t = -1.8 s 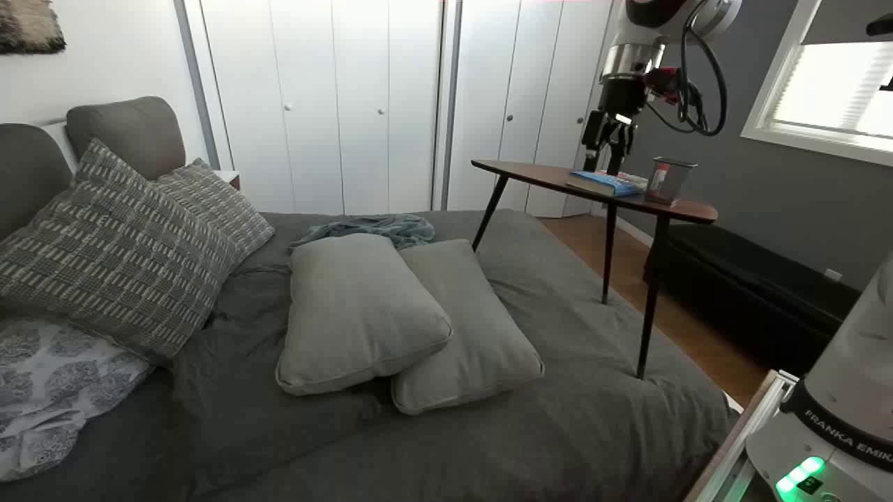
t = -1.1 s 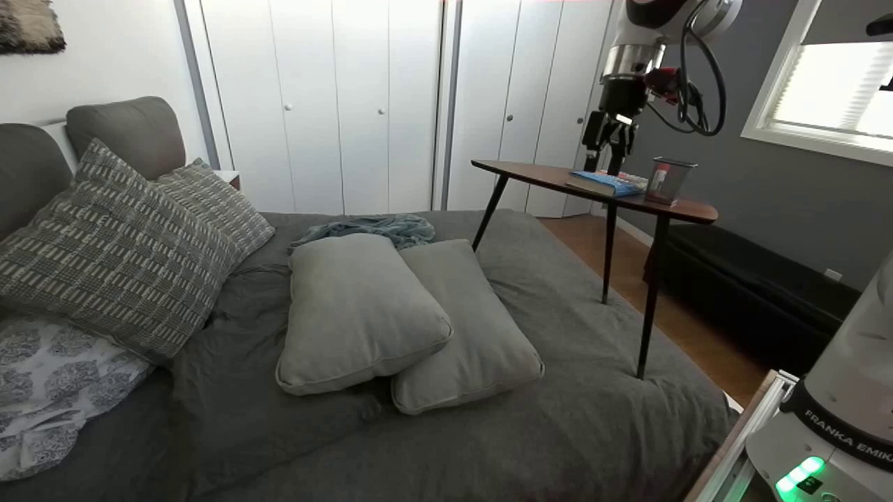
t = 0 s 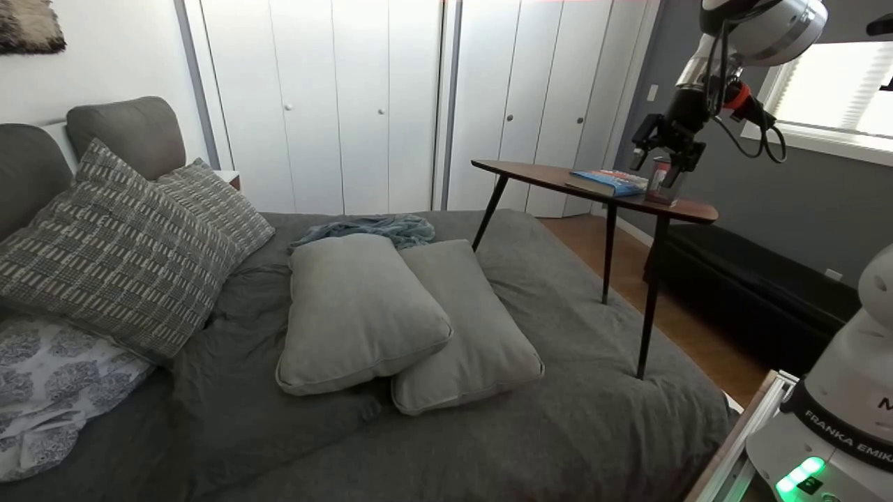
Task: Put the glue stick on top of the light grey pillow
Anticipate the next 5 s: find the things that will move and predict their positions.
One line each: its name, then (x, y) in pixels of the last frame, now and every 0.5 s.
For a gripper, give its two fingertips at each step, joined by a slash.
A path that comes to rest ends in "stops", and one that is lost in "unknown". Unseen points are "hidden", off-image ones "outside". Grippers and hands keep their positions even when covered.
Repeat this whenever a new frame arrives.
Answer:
gripper: (665, 187)/(635, 172) (663, 168)/(633, 158) (664, 139)/(631, 138) (699, 138)/(662, 139) (707, 151)/(670, 143) (706, 155)/(669, 147) (710, 154)/(681, 149) (687, 157)/(667, 153) (685, 165)/(664, 161) (673, 168)/(652, 164) (660, 170)/(650, 168)

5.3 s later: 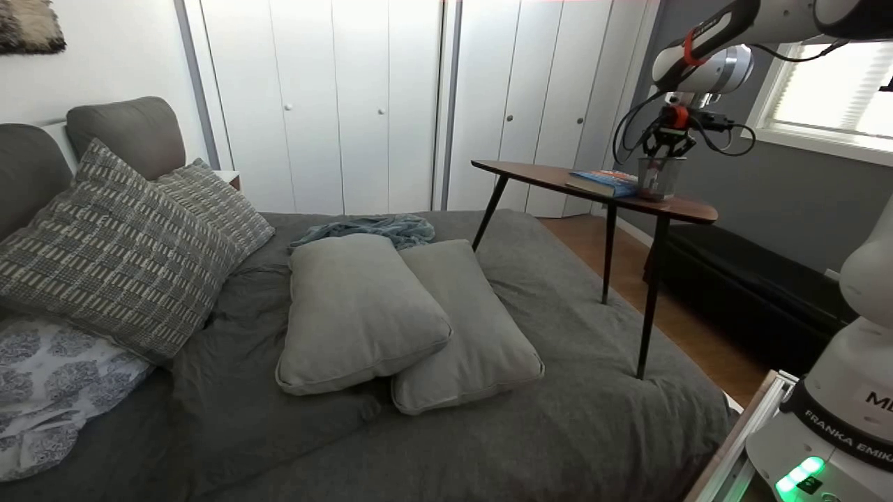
red and white glue stick: (652, 174) (662, 175) (675, 159) (661, 135) (646, 112) (630, 115) (570, 146) (560, 153) (524, 186) (493, 219) (477, 244)
gripper: (660, 170)/(649, 168) (673, 162)/(662, 161) (686, 150)/(675, 148) (682, 125)/(671, 122) (660, 100)/(650, 96) (654, 103)/(644, 99) (577, 132)/(568, 129) (568, 140)/(558, 138) (534, 167)/(525, 165) (483, 215)/(474, 214) (478, 220)/(470, 219)

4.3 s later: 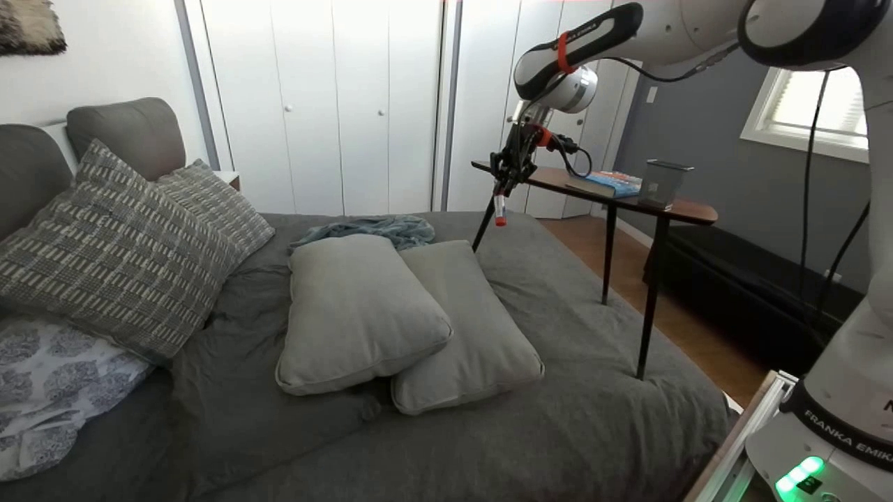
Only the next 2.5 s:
red and white glue stick: (500, 208) (484, 232) (469, 257) (459, 273) (451, 284) hidden
gripper: (506, 195)/(497, 193) (475, 222)/(467, 221) (473, 235)/(464, 234) (465, 272)/(456, 270) (466, 274)/(455, 271) (468, 259)/(443, 253)

